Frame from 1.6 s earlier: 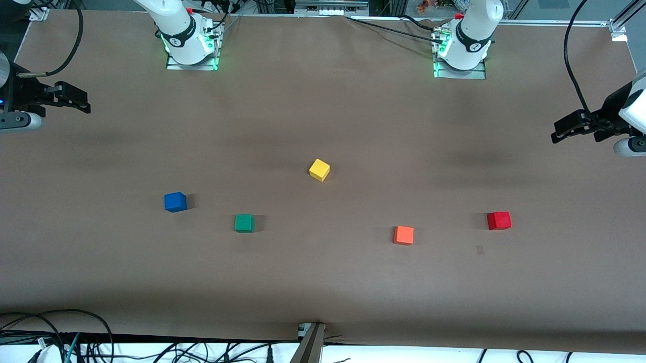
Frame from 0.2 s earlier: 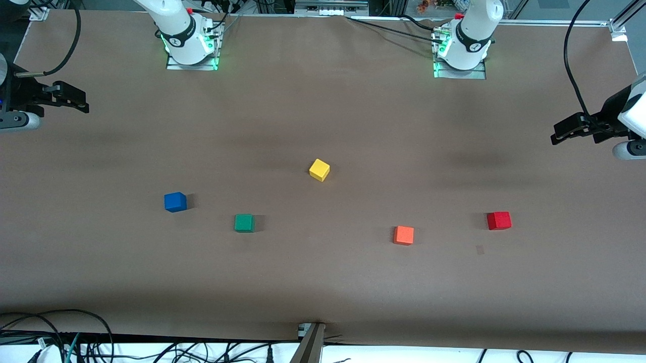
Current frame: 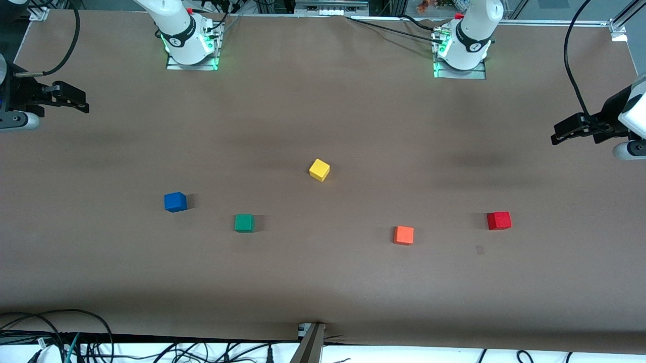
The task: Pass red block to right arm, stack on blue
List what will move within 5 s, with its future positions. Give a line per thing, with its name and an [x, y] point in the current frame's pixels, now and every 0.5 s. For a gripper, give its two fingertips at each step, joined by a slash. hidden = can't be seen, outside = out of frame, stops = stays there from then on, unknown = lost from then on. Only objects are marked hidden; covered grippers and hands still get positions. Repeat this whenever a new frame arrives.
robot's left gripper: [554, 140]/[593, 139] [554, 140]/[593, 139] [554, 140]/[593, 139] [554, 140]/[593, 139] [554, 140]/[593, 139] [554, 141]/[593, 139] [554, 141]/[593, 139] [562, 141]/[605, 139] [563, 134]/[607, 132] [570, 123]/[615, 122] [613, 118]/outside

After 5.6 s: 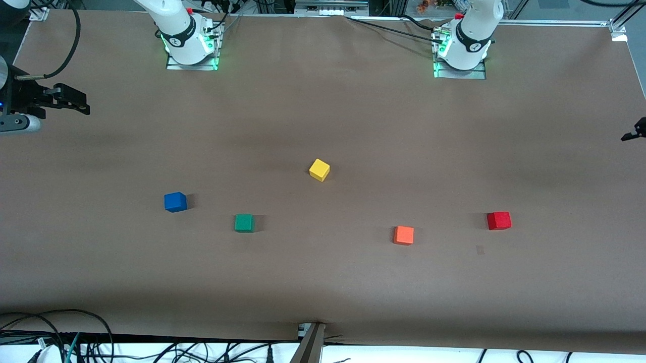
robot's left gripper: [625, 139]/outside [605, 160]/[613, 193] [573, 176]/[577, 205] [557, 181]/[562, 208] [536, 187]/[541, 213] [529, 195]/[536, 222] [528, 204]/[536, 231] [516, 208]/[523, 235] [505, 211]/[512, 238] [502, 211]/[508, 238] [499, 211]/[506, 237]

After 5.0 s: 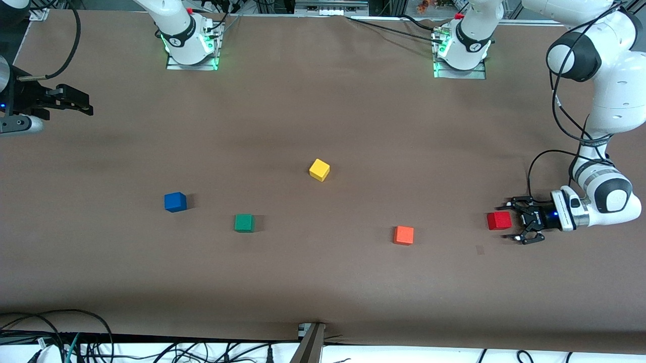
red block: [499, 221] [499, 221] [499, 221] [499, 220] [495, 221] [478, 221] [434, 223] [366, 224] [303, 214] [264, 193] [240, 166]
robot's left gripper: [499, 211]/[506, 237] [499, 210]/[505, 235] [499, 210]/[505, 235] [497, 215]/[500, 230] [495, 217]/[499, 232] [476, 217]/[478, 234] [437, 216]/[436, 236] [366, 214]/[365, 235] [296, 204]/[299, 226] [263, 186]/[267, 207] [238, 156]/[242, 179]
robot's right gripper: [50, 115]/[89, 111] [50, 115]/[90, 111] [50, 115]/[90, 111] [50, 115]/[90, 111] [50, 115]/[90, 111] [51, 116]/[90, 111] [77, 125]/[111, 119] [119, 134]/[144, 125] [163, 144]/[174, 135] [175, 154]/[181, 148] [194, 165]/[198, 162]

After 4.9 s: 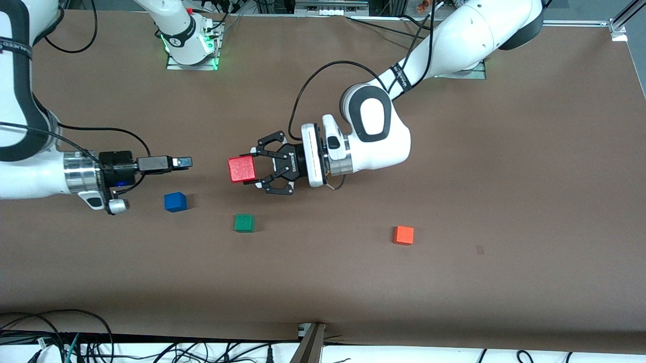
red block: [242, 168] [232, 159] [231, 159] [231, 158] [231, 158] [232, 158] [235, 159] [237, 160] [234, 162] [226, 166] [215, 168]
robot's left gripper: [241, 160]/[245, 183] [231, 149]/[235, 171] [231, 149]/[235, 171] [230, 149]/[234, 171] [230, 149]/[234, 171] [230, 149]/[234, 171] [230, 149]/[234, 171] [233, 141]/[241, 178] [238, 148]/[246, 185] [260, 165]/[270, 199] [311, 167]/[324, 201]
robot's right gripper: [188, 163]/[191, 160] [199, 164]/[203, 162] [204, 160]/[209, 161] [214, 159]/[221, 159] [221, 157]/[228, 156] [227, 156]/[231, 155] [227, 156]/[231, 155] [228, 156]/[232, 155] [225, 158]/[229, 158] [216, 161]/[223, 160] [205, 163]/[214, 161]

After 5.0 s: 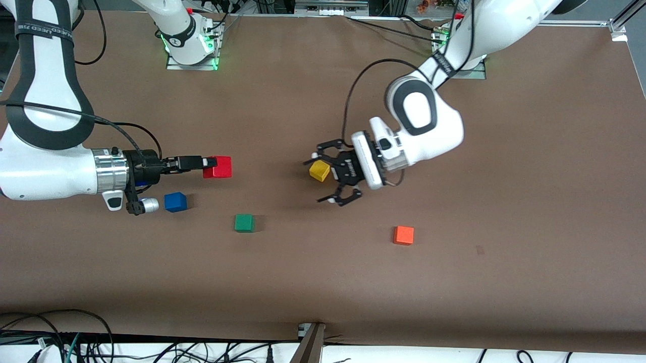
red block: [217, 167] [193, 173] [177, 190] [172, 198] [170, 204] [168, 209] [169, 205] [169, 202] stops
robot's left gripper: [306, 166]/[319, 200] [384, 181]/[392, 216] [484, 182]/[492, 218] [554, 171]/[574, 204] [584, 139]/[618, 166] [559, 125]/[597, 148] [578, 129]/[622, 145] [550, 121]/[594, 125] [554, 123]/[597, 124] [555, 124]/[598, 125] [564, 125]/[609, 125]
robot's right gripper: [206, 163]/[215, 161] [179, 170]/[193, 168] [162, 185]/[178, 183] [159, 202]/[176, 198] [151, 210]/[167, 206] [155, 207]/[170, 202] [157, 201]/[173, 197] [157, 198]/[173, 194] [156, 197]/[171, 193] [156, 196]/[171, 192] [146, 198]/[171, 191]

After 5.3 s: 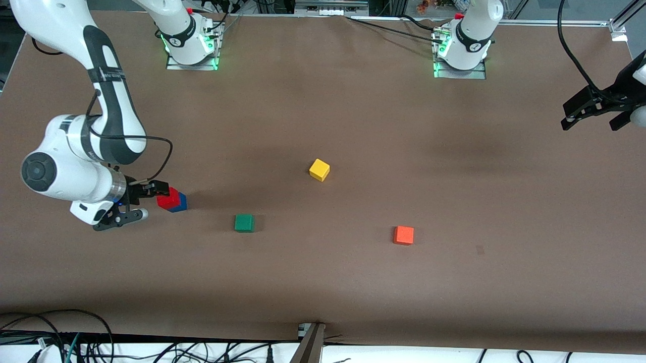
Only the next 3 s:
robot's right gripper: [138, 201]/[166, 193] [105, 176]/[137, 165] [81, 159]/[116, 150] [90, 139]/[126, 137] [78, 130]/[115, 130] [55, 100]/[94, 99] [57, 105]/[97, 105]

